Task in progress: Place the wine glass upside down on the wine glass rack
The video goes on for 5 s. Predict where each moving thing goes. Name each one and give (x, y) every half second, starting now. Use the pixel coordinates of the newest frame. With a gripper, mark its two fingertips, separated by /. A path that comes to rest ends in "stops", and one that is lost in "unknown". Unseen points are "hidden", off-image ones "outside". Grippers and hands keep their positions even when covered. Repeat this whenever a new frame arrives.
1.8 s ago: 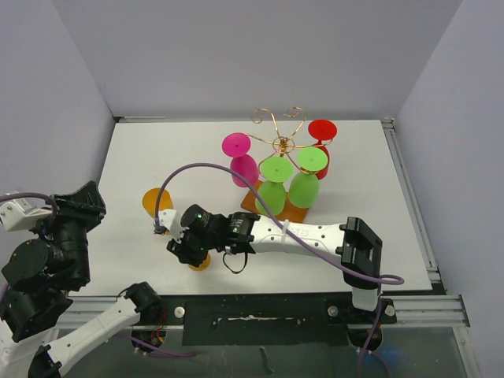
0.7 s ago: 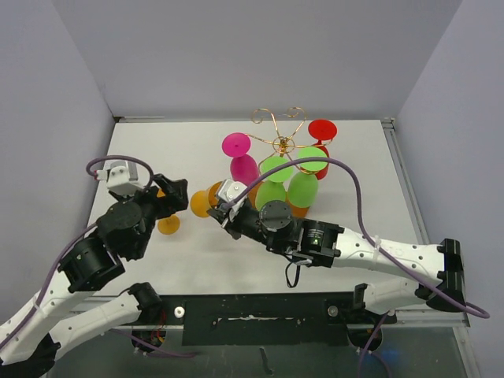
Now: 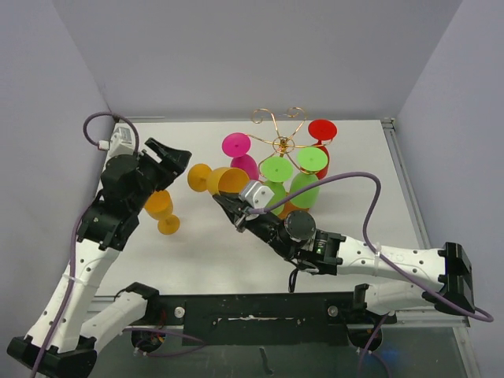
orange wine glass: (220, 180) (211, 169) (204, 167) (199, 168) (197, 168) (195, 168) (188, 162) (183, 169) (179, 171) (180, 176) (182, 172)
robot's left gripper: (175, 164)/(188, 153) (182, 168)/(184, 155) (179, 167)/(180, 155) (183, 161)/(183, 153) (182, 154)/(181, 152) (180, 147)/(180, 147) (172, 136)/(172, 136) (178, 147)/(178, 147) (181, 154)/(181, 154) (181, 162)/(181, 162) (181, 164)/(181, 164)
robot's right gripper: (216, 193)/(216, 193) (204, 183)/(204, 183) (197, 182)/(197, 182) (191, 183)/(191, 183) (195, 189)/(196, 189) (190, 202)/(200, 187) (200, 216)/(216, 190) (214, 171)/(234, 154) (190, 155)/(208, 150) (187, 148)/(196, 148) (188, 153)/(188, 153)

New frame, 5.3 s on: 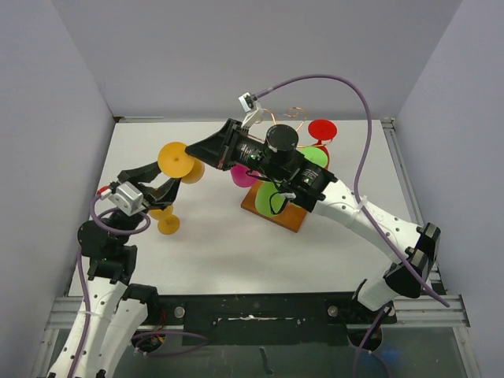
orange wine glass: (185, 165) (199, 119) (241, 92) (276, 87) (283, 105) (285, 114) (287, 121) (293, 123) (301, 122) (303, 122) (294, 128)
robot's left gripper: (172, 157)/(182, 165) (146, 157)/(167, 164) stops
robot's right gripper: (188, 148)/(188, 148) (203, 107)/(203, 107) (251, 68)/(251, 68) (284, 72)/(284, 72) (288, 88)/(288, 88) (290, 98)/(290, 98) (293, 104)/(293, 104) (298, 106)/(298, 106) (307, 104)/(307, 104) (310, 103)/(310, 103) (304, 101)/(305, 102)

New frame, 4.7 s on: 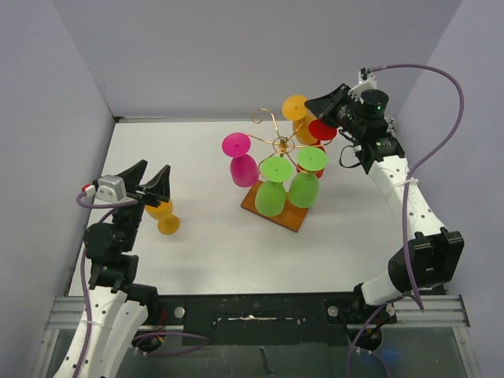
orange wine glass: (302, 123) (291, 130) (288, 133) stops
orange wine glass: (161, 209) (161, 209) (161, 209) (161, 209) (161, 209) (161, 209) (159, 208) (160, 191) (153, 144) (159, 132) (162, 131)
robot's left gripper: (147, 160)/(166, 164) (147, 160)/(166, 164) (146, 160)/(166, 164) (148, 155)/(169, 158) (160, 179)/(174, 175) (163, 196)/(169, 194) (168, 197)/(168, 197) (162, 182)/(162, 182) (150, 149)/(150, 149) (153, 147)/(153, 147) (154, 152)/(154, 152)
robot's right gripper: (307, 103)/(307, 103) (303, 102)/(305, 103) (302, 99)/(307, 102) (310, 98)/(318, 101) (294, 135)/(304, 133) (277, 149)/(286, 145) (270, 150)/(278, 146) (260, 155)/(268, 151) (225, 160)/(233, 157) (196, 136)/(206, 137) (185, 115)/(192, 120)

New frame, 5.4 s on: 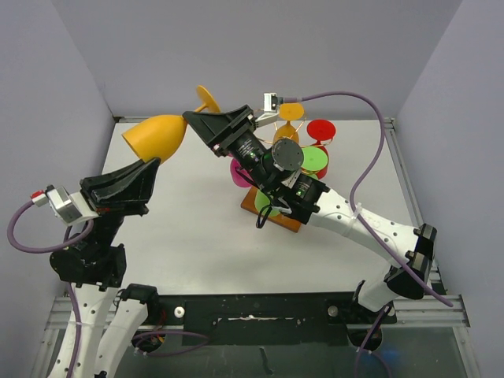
orange wine glass: (165, 130) (167, 132) (178, 132) (180, 146) (177, 172) (174, 187) (173, 194) (172, 195) (155, 178) (159, 138) (189, 118)
robot's left gripper: (157, 154)/(157, 154) (163, 163)/(163, 163) (145, 159)/(152, 164) (85, 181)/(93, 181) (93, 184)/(98, 183) (127, 179)/(130, 175) (149, 174)/(151, 170) (156, 174)/(156, 174) (144, 164)/(144, 164) (141, 123)/(141, 123) (182, 93)/(182, 93)
robot's right gripper: (186, 113)/(189, 116) (189, 110)/(189, 110) (195, 109)/(196, 108) (183, 128)/(184, 126) (171, 165)/(172, 163) (170, 179)/(170, 177) (166, 188)/(167, 186) (166, 190)/(167, 188) (170, 199)/(176, 176) (209, 186)/(222, 158) (254, 167)/(275, 143)

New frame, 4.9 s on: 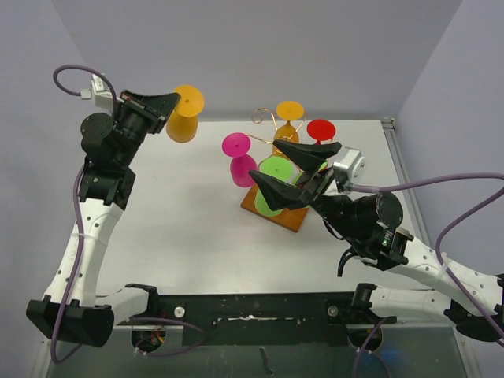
orange wine glass: (184, 117) (207, 120) (231, 123) (248, 131) (258, 131) (261, 123) (254, 122) (250, 126) (256, 135) (259, 139) (259, 139)
robot's left gripper: (176, 93)/(176, 93) (201, 96)/(201, 96) (229, 99)/(229, 99) (247, 109)/(247, 109) (259, 109)/(259, 109) (262, 100)/(262, 100) (258, 100)/(258, 100) (253, 103)/(253, 103) (247, 110)/(249, 108) (226, 108)/(238, 102) (177, 131)/(192, 129)
robot's right gripper: (251, 167)/(272, 142) (260, 173)/(282, 151) (262, 175)/(282, 152) (266, 176)/(286, 154) (266, 176)/(287, 153) (265, 176)/(286, 154) (266, 176)/(287, 154) (266, 175)/(287, 154) (266, 175)/(287, 153) (262, 172)/(285, 159) (297, 175)/(323, 171)

